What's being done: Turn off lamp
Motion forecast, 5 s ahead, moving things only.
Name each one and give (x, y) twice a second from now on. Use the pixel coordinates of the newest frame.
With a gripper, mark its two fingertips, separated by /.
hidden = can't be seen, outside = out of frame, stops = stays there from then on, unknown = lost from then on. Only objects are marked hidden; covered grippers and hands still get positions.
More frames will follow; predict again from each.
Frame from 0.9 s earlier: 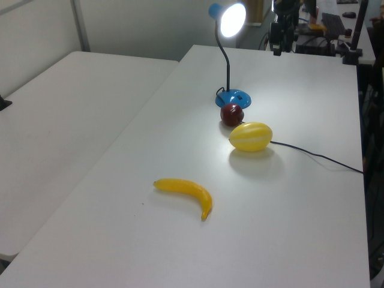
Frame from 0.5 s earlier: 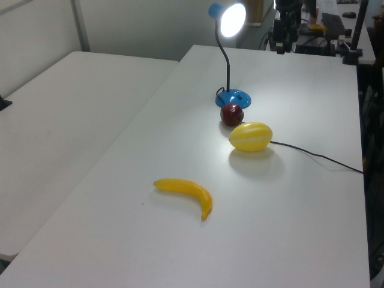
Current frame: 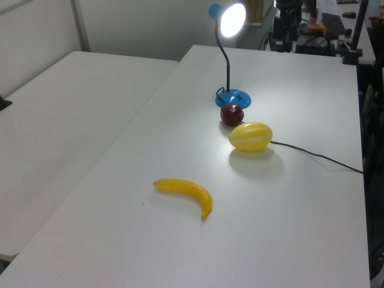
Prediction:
gripper: (294, 41)/(282, 52) (290, 45)/(278, 55) (280, 53)/(278, 55) (261, 62)/(261, 62) (252, 72)/(252, 72) (246, 86)/(246, 86) (245, 90)/(245, 90) (243, 97)/(243, 97) stops

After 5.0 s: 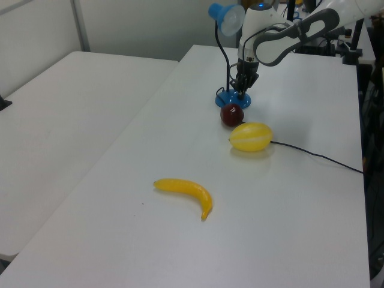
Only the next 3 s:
gripper: (241, 99)/(241, 99) (242, 100)/(241, 100) (242, 100)/(241, 100) (243, 93)/(243, 93) (257, 87)/(257, 87) (287, 66)/(284, 70) (290, 57)/(283, 67)

